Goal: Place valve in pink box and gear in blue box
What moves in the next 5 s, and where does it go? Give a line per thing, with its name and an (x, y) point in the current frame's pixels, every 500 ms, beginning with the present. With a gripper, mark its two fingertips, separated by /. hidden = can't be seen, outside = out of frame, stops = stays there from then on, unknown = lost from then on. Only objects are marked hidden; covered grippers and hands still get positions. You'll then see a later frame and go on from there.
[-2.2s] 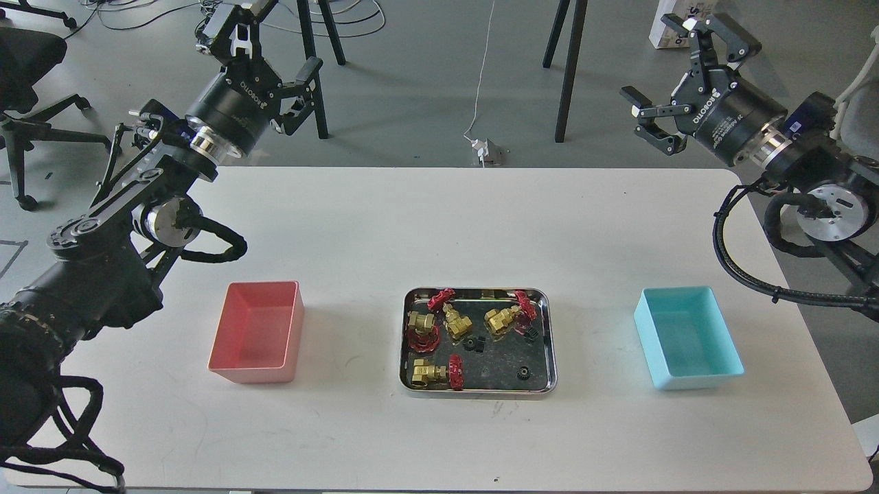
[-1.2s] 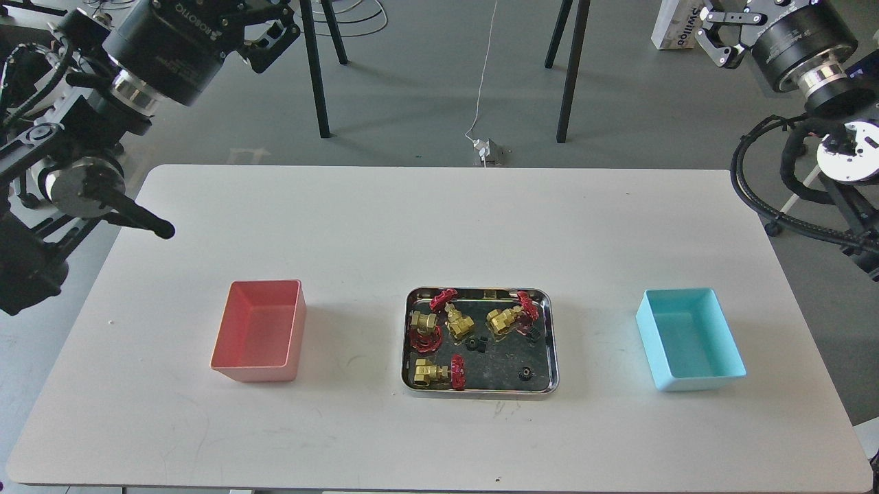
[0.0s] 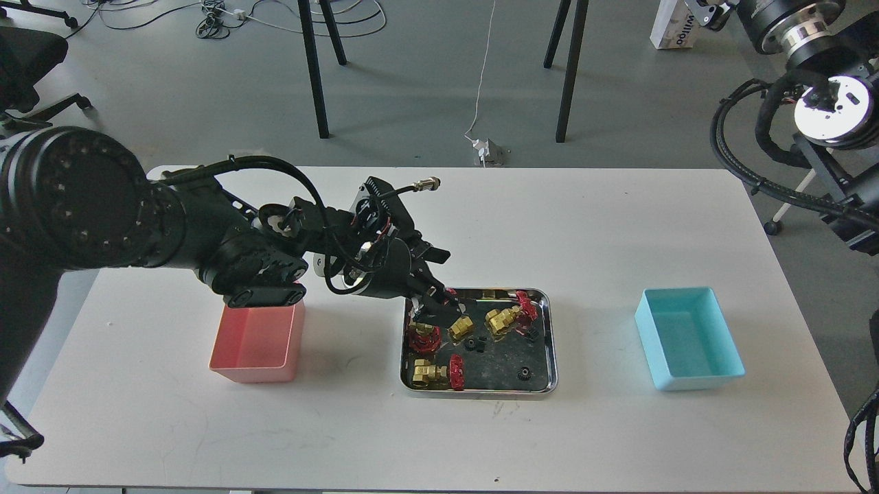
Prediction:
brass valve with red handwheel: (423, 331) (423, 331) (423, 331) (423, 331) (422, 331) (423, 330) (422, 319) (386, 277) (334, 293) (282, 309) (259, 321)
robot's left gripper: (459, 308)/(433, 264) (436, 332)/(412, 291) (422, 340)/(404, 306) (419, 341)/(407, 315) (417, 336)/(409, 318) (410, 335)/(403, 320) (419, 330)/(412, 316) (379, 278)/(371, 264) (250, 285)/(240, 272) (241, 318)/(231, 306) (253, 329)/(243, 317)
robot's right gripper: outside outside outside outside outside/(679, 0) outside/(679, 9) outside/(679, 12) outside outside outside outside

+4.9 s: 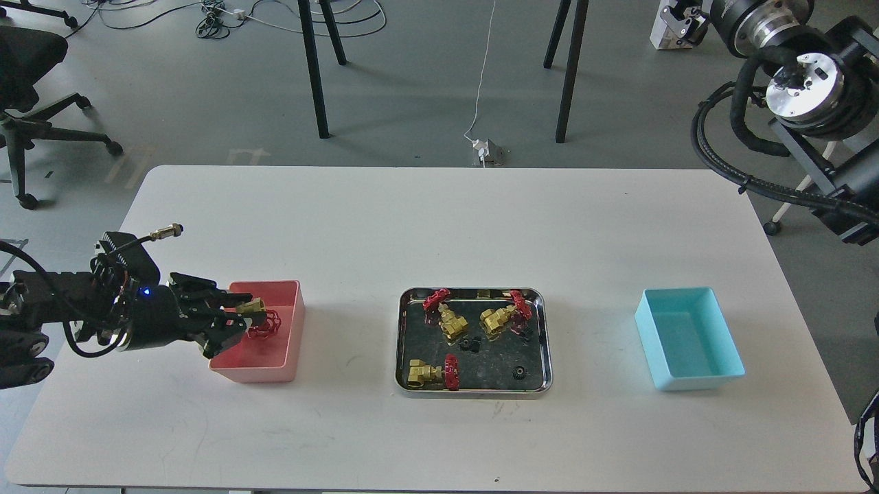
robot's left gripper: (252, 324)/(242, 312) (258, 329)/(242, 310) (273, 297)/(251, 274) (332, 60)/(324, 96) outside/(331, 9) outside/(358, 38) outside/(356, 48) outside/(358, 60) (311, 4)/(357, 70) (310, 9)/(356, 74) (310, 13)/(356, 78)
robot's right gripper: outside outside outside outside (497, 98)/(544, 99) (507, 345)/(518, 299) (519, 378)/(524, 335) (506, 378)/(512, 340) (504, 379)/(509, 346) (511, 379)/(517, 349) (510, 375)/(514, 357)

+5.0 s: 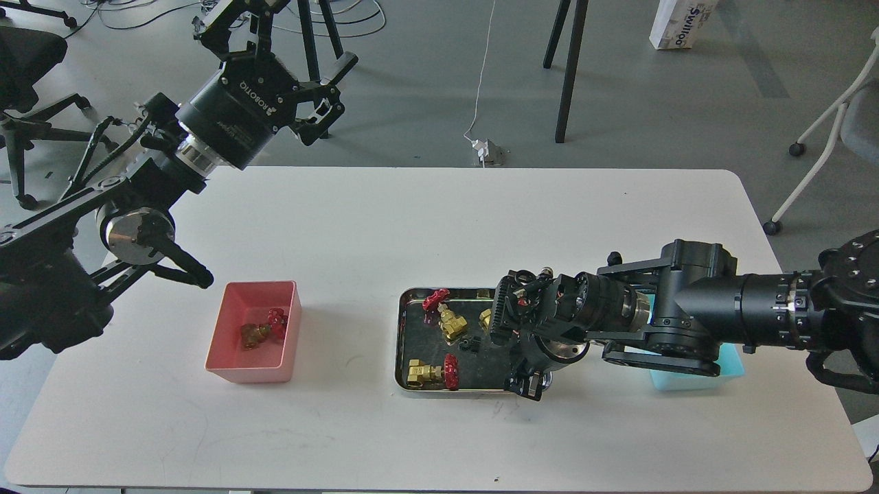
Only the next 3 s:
small black gear: hidden hidden hidden hidden (693, 334) (711, 373) (711, 373)
robot's left gripper: (310, 13)/(356, 78) (309, 14)/(356, 79) (319, 18)/(365, 83) (333, 22)/(379, 87) (334, 24)/(380, 89) (296, 15)/(340, 73) outside/(325, 42)
robot's right gripper: (510, 375)/(514, 357) (511, 371)/(513, 361) (535, 291)/(539, 282) (683, 279)/(693, 271) (656, 280)/(702, 258) outside/(682, 62) outside/(701, 1)

